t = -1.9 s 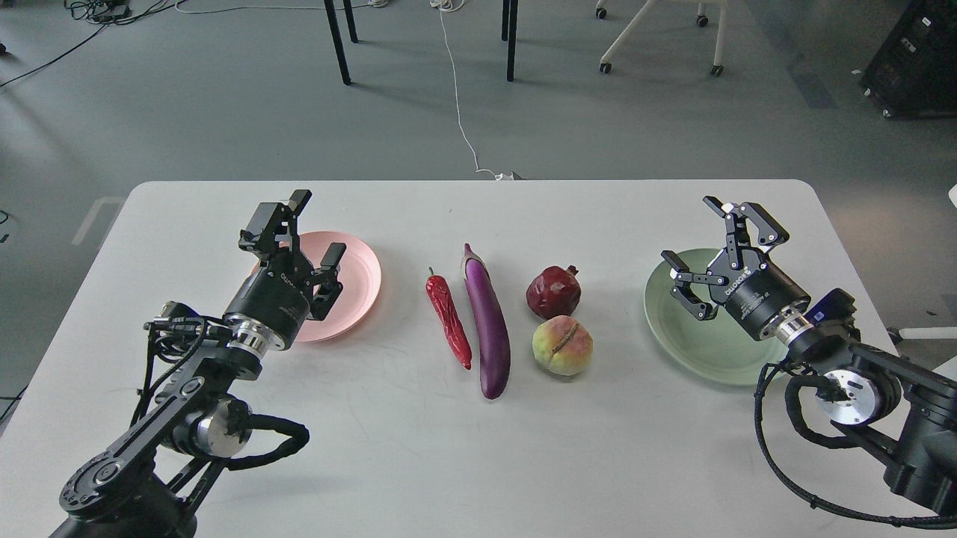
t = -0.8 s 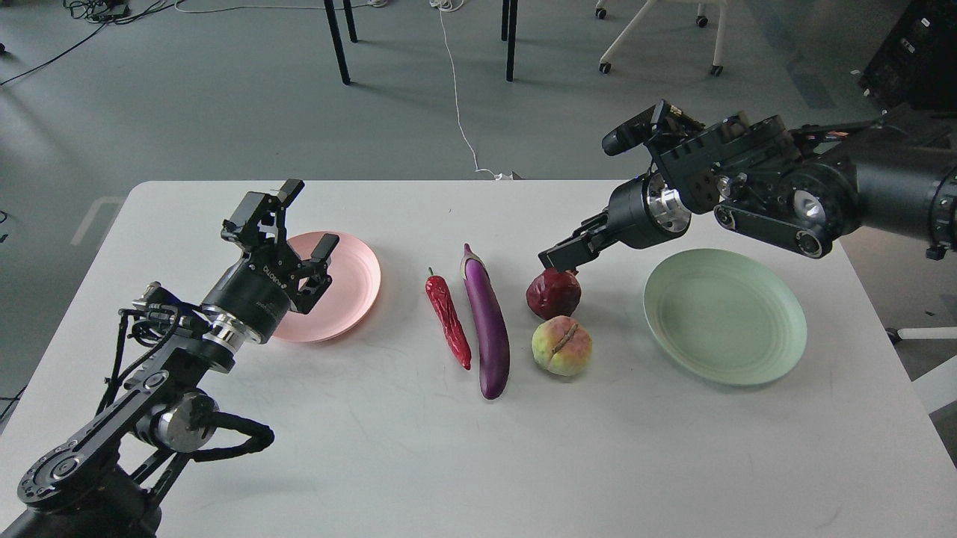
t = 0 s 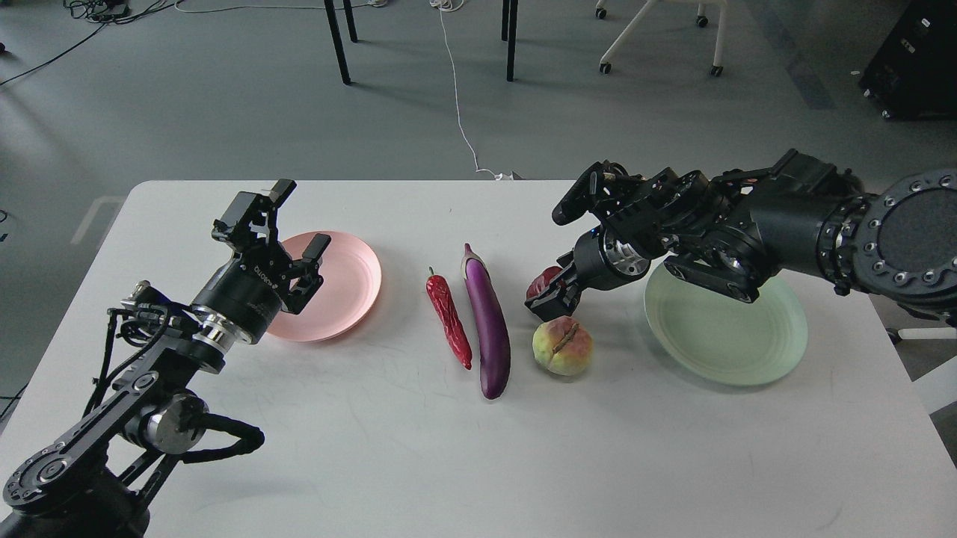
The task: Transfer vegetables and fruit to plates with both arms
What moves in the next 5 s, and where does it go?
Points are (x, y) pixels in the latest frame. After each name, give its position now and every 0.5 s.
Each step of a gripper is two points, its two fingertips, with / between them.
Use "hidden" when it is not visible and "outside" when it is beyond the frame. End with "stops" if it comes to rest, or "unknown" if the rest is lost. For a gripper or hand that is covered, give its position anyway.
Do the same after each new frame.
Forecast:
dark red pomegranate: (552, 291) (570, 262) (696, 238) (713, 260) (716, 268) hidden hidden (721, 269) stops
yellow-pink peach: (562, 347) (562, 347) (562, 347) (562, 347) (562, 347) (562, 347) (564, 345) (641, 270) (712, 297) (747, 322) (741, 323)
robot's left gripper: (295, 185)/(330, 236) (294, 185)/(330, 236) (300, 182)/(336, 232) (300, 181)/(336, 232) (301, 182)/(336, 233) (293, 182)/(329, 234) (292, 181)/(327, 233) (293, 181)/(327, 233) (296, 179)/(330, 231) (309, 157)/(335, 209) (467, 223)/(435, 230)
robot's right gripper: (534, 305)/(558, 274) (560, 264)/(574, 246) (704, 234)/(720, 216) (704, 277)/(739, 236) (587, 281)/(618, 240) (539, 359)/(564, 313) (545, 352)/(554, 334) (619, 267)/(630, 249) (720, 322)/(753, 283) (668, 202)/(708, 209) (745, 159)/(708, 214)

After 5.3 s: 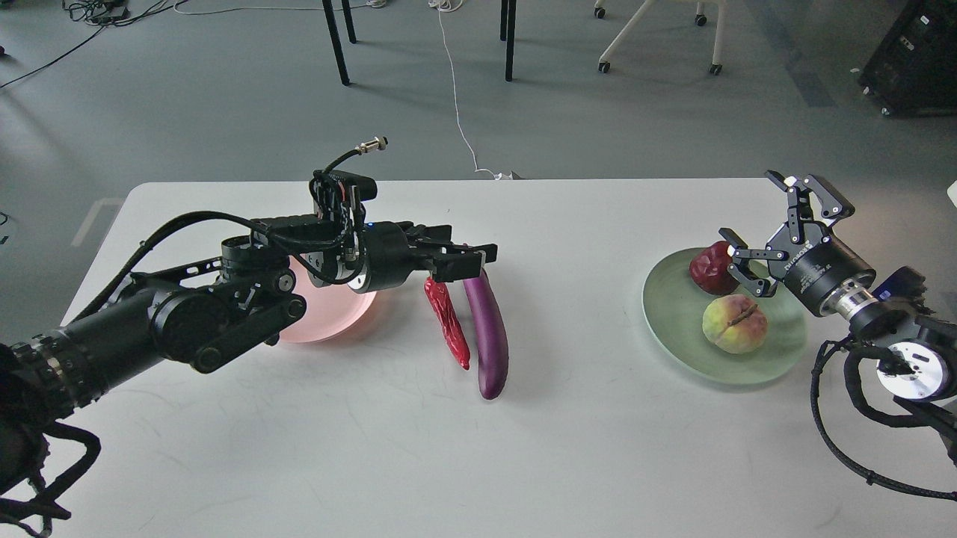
long purple eggplant: (489, 323) (489, 323) (488, 323) (487, 323) (488, 324) (506, 321) (481, 297) (372, 263) (305, 294) stops
robot's left gripper: (492, 260)/(450, 245) (481, 287)/(434, 275) (508, 288)/(458, 281) (520, 294)/(470, 286) (509, 299)/(476, 294) (492, 297)/(487, 296) (551, 266)/(545, 268) (357, 235)/(350, 233) (339, 272)/(296, 260) (408, 253)/(366, 234) (496, 309)/(451, 289)

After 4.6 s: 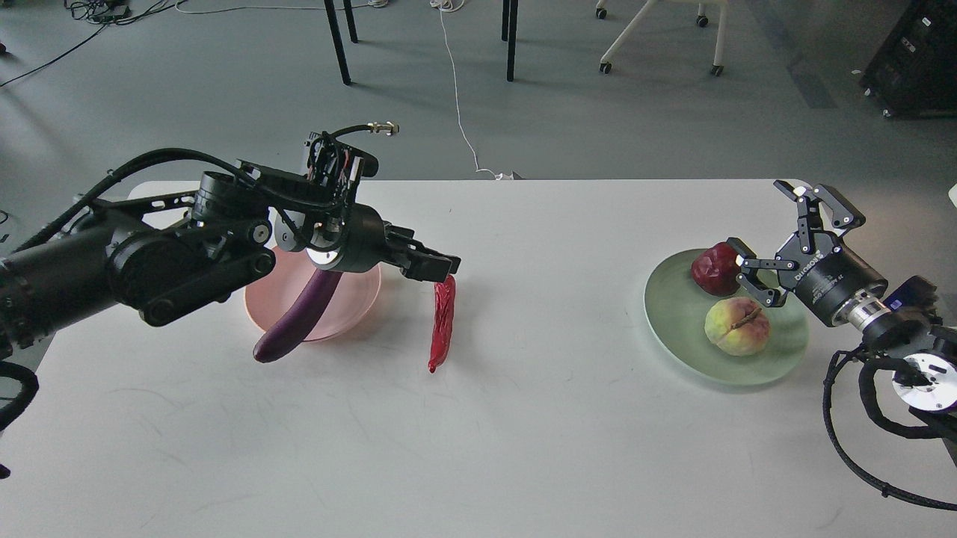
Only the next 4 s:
red chili pepper: (443, 318) (443, 318) (443, 318) (439, 316) (413, 265) (319, 258) (282, 274) stops
robot's left gripper: (453, 270)/(410, 248) (486, 308)/(441, 290) (467, 308)/(429, 295) (454, 304)/(448, 302) (435, 258)/(429, 256) (325, 237)/(318, 236) (318, 247)/(267, 242) (374, 107)/(368, 158) unknown
robot's right gripper: (777, 185)/(733, 237) (785, 192)/(741, 244) (786, 192)/(742, 244) (785, 192)/(742, 244) (786, 192)/(742, 244) (778, 192)/(734, 244) (777, 192)/(734, 243) (759, 100)/(713, 159) unknown

